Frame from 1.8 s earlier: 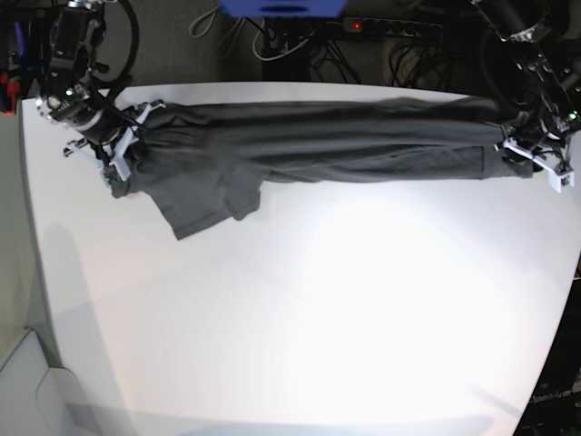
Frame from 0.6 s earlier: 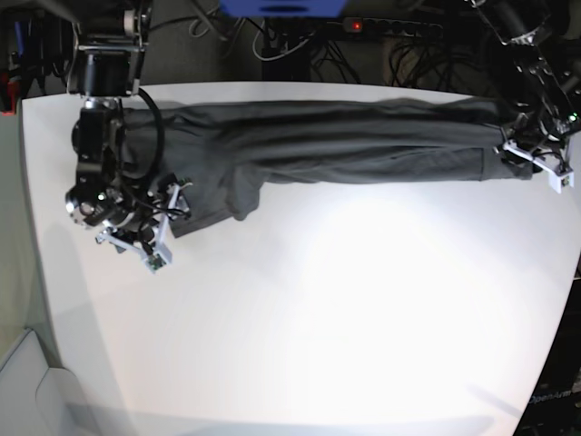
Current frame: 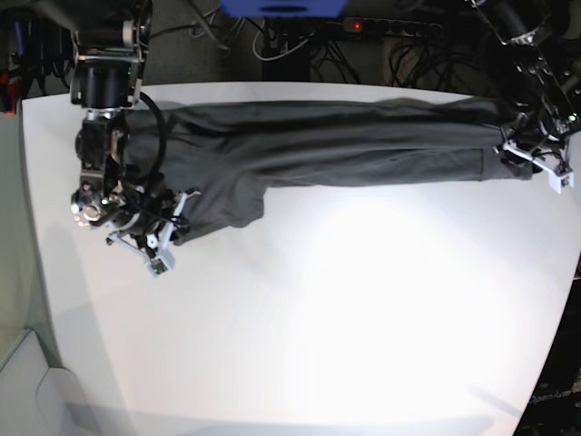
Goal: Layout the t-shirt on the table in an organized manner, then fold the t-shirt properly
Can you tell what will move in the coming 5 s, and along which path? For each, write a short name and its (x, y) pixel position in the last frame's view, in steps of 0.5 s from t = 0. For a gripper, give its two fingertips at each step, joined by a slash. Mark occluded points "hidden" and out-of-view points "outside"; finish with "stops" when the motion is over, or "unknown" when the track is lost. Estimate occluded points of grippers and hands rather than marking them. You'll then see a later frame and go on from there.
dark grey t-shirt: (304, 152) (302, 152) (318, 145) (318, 144) (318, 144) (317, 144) (315, 145) (311, 147) (304, 151) (292, 156) (273, 156)
robot's left gripper: (527, 147)/(507, 153) (526, 149)/(507, 156) (527, 151)/(508, 158) (528, 149)/(507, 157) (528, 149)/(503, 156) (526, 146)/(500, 152) (524, 143)/(496, 150) (492, 158)/(488, 159) (504, 173)/(500, 174) (468, 209)/(464, 209) (386, 190)/(381, 189)
robot's right gripper: (190, 221)/(180, 226) (166, 233)/(164, 235) (143, 179)/(141, 180) (135, 151)/(133, 152) (150, 140)/(129, 151) (150, 140)/(129, 151) (150, 141)/(129, 152) (155, 136)/(134, 146) (160, 138)/(140, 148) (167, 142)/(147, 152) (167, 144)/(147, 154)

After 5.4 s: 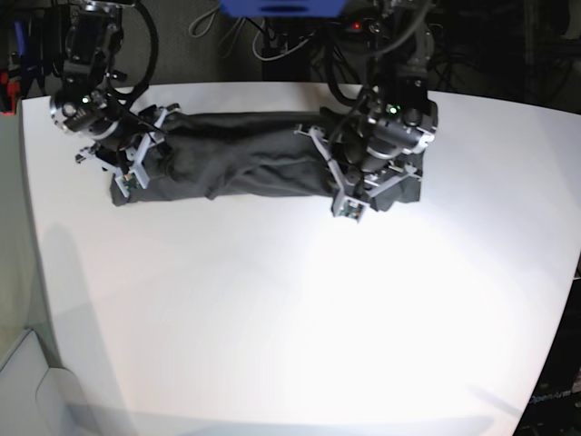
dark grey t-shirt: (266, 156) (260, 157) (259, 157) stops
robot's left gripper: (339, 175)/(335, 173) (289, 165)/(284, 162) (287, 162)/(273, 152) (267, 206)/(230, 181) (413, 194)/(412, 194) (432, 173)/(432, 173) (391, 179)/(390, 179) (378, 166)/(378, 166) stops
robot's right gripper: (167, 147)/(147, 157) (167, 147)/(147, 157) (167, 147)/(147, 156) (167, 147)/(147, 157) (157, 169)/(136, 179) (226, 177)/(210, 188) (341, 151)/(321, 180) (359, 146)/(333, 184) (366, 145)/(342, 180) (338, 171)/(334, 177) (280, 182)/(276, 186)

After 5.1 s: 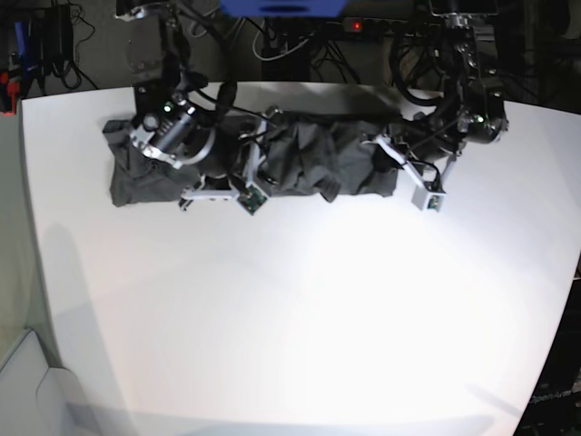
dark grey t-shirt: (254, 157) (254, 157) (254, 157) (254, 157) (252, 157) (246, 157) (235, 158) (226, 161) (220, 166) stops
robot's left gripper: (377, 167)/(377, 167) (377, 166)/(377, 166) (376, 166)/(376, 166) (376, 166)/(376, 166) (377, 167)/(377, 167) (378, 171)/(378, 171) (375, 184)/(375, 184) (332, 170)/(332, 170) (329, 182)/(329, 182) (338, 183)/(338, 183) (340, 183)/(340, 183)
robot's right gripper: (274, 179)/(270, 183) (330, 173)/(309, 199) (342, 157)/(316, 191) (339, 161)/(326, 177) (309, 180)/(307, 181) (248, 176)/(246, 177) (242, 167)/(241, 169) (258, 164)/(256, 166) (255, 164)/(254, 165) (216, 172)/(215, 173) (177, 177)/(170, 181)

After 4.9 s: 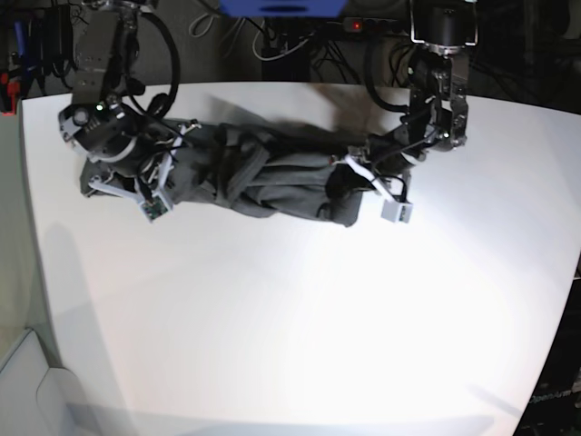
robot's right gripper: (173, 182)/(171, 183) (271, 164)/(251, 181) (290, 173)/(272, 191) (286, 149)/(269, 166) (261, 129)/(245, 146) (272, 144)/(257, 160) (258, 143)/(255, 145) (252, 132)/(250, 134) (218, 120)/(217, 121) (172, 141)/(171, 142) (278, 202)/(276, 203)

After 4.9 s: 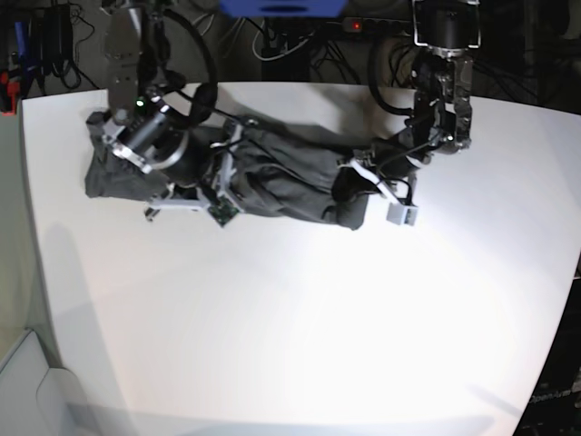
dark grey t-shirt: (225, 169) (225, 169) (226, 169) (226, 170) (227, 171) (227, 172) (227, 171) (227, 171) (232, 171) (255, 171) (269, 171)
robot's left gripper: (344, 187)/(344, 187) (345, 187)/(345, 187) (345, 187)/(345, 187) (345, 187)/(345, 187) (345, 187)/(345, 187) (345, 188)/(345, 188) (345, 188)/(345, 188) (345, 188)/(345, 188) (348, 187)/(348, 187) (384, 175)/(383, 175) (385, 175)/(384, 175)
robot's right gripper: (238, 195)/(237, 197) (311, 185)/(310, 187) (278, 195)/(276, 197) (263, 202)/(262, 203) (207, 221)/(206, 222) (214, 237)/(213, 237) (271, 192)/(270, 192) (185, 173)/(184, 173) (155, 184)/(153, 184) (160, 184)/(144, 184) (171, 189)/(143, 188)

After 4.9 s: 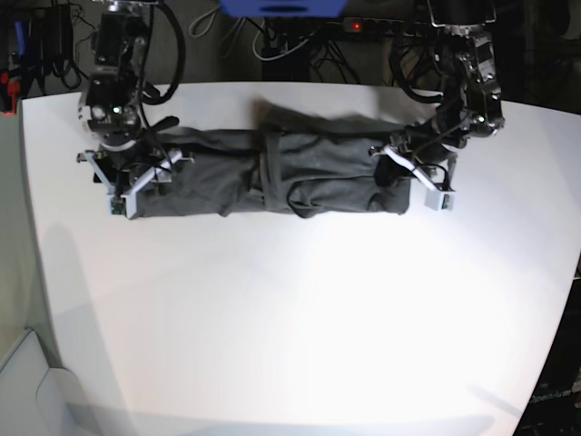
dark grey t-shirt: (269, 171) (269, 171) (268, 175) (274, 171) (289, 173) (300, 173) (304, 173) (327, 173) (348, 173) (362, 177) (368, 179)
robot's left gripper: (384, 175)/(384, 175) (385, 175)/(384, 175) (384, 175)/(384, 175) (384, 175)/(384, 175) (390, 178)/(389, 178) (386, 186)/(385, 186) (440, 211)/(440, 211) (435, 186)/(435, 186) (428, 190)/(428, 190) (428, 190)/(428, 190) (438, 191)/(438, 191)
robot's right gripper: (166, 189)/(137, 188) (165, 187)/(138, 187) (160, 193)/(136, 191) (161, 182)/(157, 182) (185, 198)/(181, 199) (216, 192)/(211, 194) (217, 198)/(213, 200) (258, 198)/(253, 201) (360, 177)/(356, 180) (406, 167)/(403, 172) (423, 186)/(420, 190)

